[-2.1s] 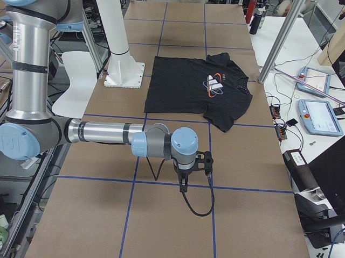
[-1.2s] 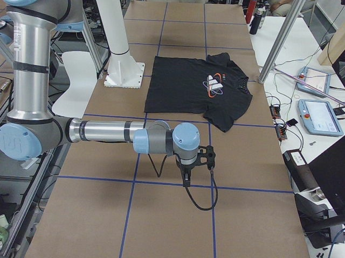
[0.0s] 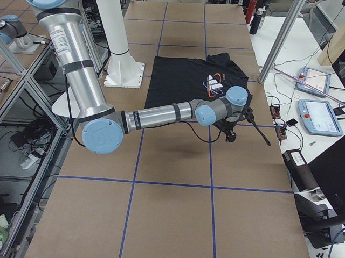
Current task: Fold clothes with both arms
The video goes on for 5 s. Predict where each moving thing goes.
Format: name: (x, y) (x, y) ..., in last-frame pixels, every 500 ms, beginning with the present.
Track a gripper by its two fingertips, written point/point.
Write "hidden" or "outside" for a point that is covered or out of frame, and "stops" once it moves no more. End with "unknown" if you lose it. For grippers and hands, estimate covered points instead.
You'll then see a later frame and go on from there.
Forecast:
robot's left gripper: outside/(211, 1) (219, 7)/(216, 10) (222, 17)/(220, 20) stops
robot's right gripper: (221, 125)/(227, 140) (228, 122)/(234, 135) (226, 117)/(232, 129) (224, 123)/(229, 133) (223, 126)/(227, 133) (224, 129)/(226, 131) (226, 125)/(226, 125) (227, 107)/(227, 107) (224, 90)/(224, 90) (224, 84)/(224, 84) (224, 83)/(225, 85)

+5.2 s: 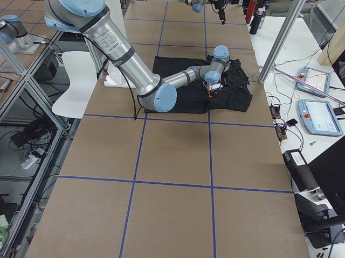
robot's left gripper: (224, 21)/(223, 24) (227, 31)/(227, 34) (227, 43)/(227, 47) (228, 48)/(228, 52) (228, 49)/(228, 52) (227, 51)/(227, 53) (226, 52)/(226, 54) (226, 52)/(226, 54) (227, 52)/(227, 53) (227, 53)/(227, 53) (228, 50)/(228, 50)
robot's right gripper: (224, 79)/(226, 85) (225, 71)/(225, 83) stops

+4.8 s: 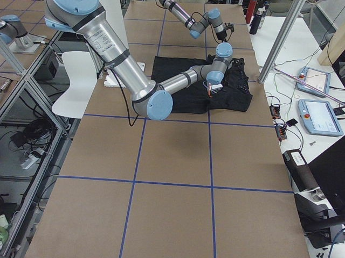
robot's left gripper: (228, 51)/(228, 51) (227, 50)/(227, 50) (225, 62)/(225, 62) (226, 70)/(226, 70) (227, 69)/(227, 69) (226, 68)/(229, 67) (221, 59)/(225, 56) (211, 47)/(215, 46) (200, 38)/(203, 39) (191, 39)/(194, 41) (185, 43)/(187, 45)
robot's right gripper: (227, 72)/(226, 84) (227, 72)/(226, 84) (227, 72)/(226, 84) (228, 72)/(228, 84) (228, 73)/(227, 86) (228, 73)/(227, 86) (226, 68)/(225, 81) (220, 72)/(219, 85) (214, 82)/(213, 95) (202, 87)/(199, 101) (179, 91)/(175, 104)

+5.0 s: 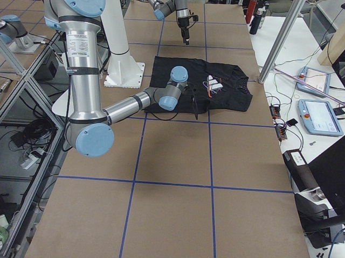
robot's left gripper: (185, 43)/(187, 44) (182, 44)/(185, 45) (182, 44)/(184, 46) (182, 44)/(184, 46) (182, 44)/(184, 46) (182, 44)/(184, 46) (182, 44)/(184, 46) (182, 44)/(184, 46) (182, 45)/(185, 46) (181, 45)/(183, 46) (171, 49)/(172, 52)
robot's right gripper: (181, 91)/(177, 104) (161, 91)/(157, 103) (152, 99)/(148, 111) (150, 101)/(147, 112) (149, 103)/(146, 112) (149, 104)/(146, 113) (148, 106)/(146, 113) (148, 106)/(146, 112) (147, 108)/(147, 108) (148, 101)/(148, 101) (151, 97)/(151, 97)

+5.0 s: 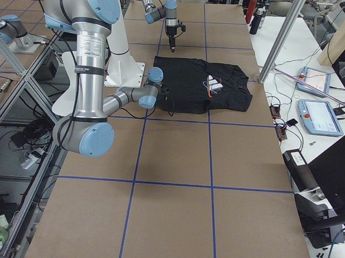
black printed T-shirt: (196, 86) (196, 86) (197, 86) (197, 86) (197, 86) (197, 86) (197, 86) (197, 86) (197, 86) (193, 85) (188, 83)
robot's left gripper: (172, 49)/(173, 52) (159, 53)/(160, 57) (155, 53)/(156, 58) (154, 54)/(156, 59) (154, 55)/(156, 60) (155, 56)/(156, 60) (155, 57)/(156, 60) (156, 57)/(157, 59) (156, 57)/(157, 59) (158, 56)/(158, 56) (156, 48)/(157, 48)
robot's right gripper: (151, 97)/(151, 98) (152, 94)/(152, 94) (152, 93)/(152, 93) stops

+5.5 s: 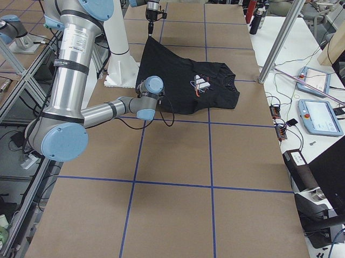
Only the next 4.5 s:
black printed T-shirt: (182, 82) (178, 82) (184, 82) (192, 82) (198, 82) (201, 81) (203, 81) stops
robot's left gripper: (149, 40)/(149, 40) (146, 40)/(146, 40) (151, 38)/(151, 38) (168, 37)/(168, 37) (185, 37)/(185, 37) (196, 37)/(196, 37) (205, 41)/(205, 41) (211, 48)/(211, 48) (214, 49)/(214, 50) (218, 50)/(218, 50)
robot's right gripper: (139, 93)/(139, 93) (133, 90)/(133, 91) (154, 89)/(154, 90) (177, 87)/(177, 88) (193, 91)/(193, 91) (207, 91)/(207, 92) (220, 92)/(220, 92) (224, 97)/(224, 97) (226, 98)/(226, 98) (229, 101)/(229, 102)

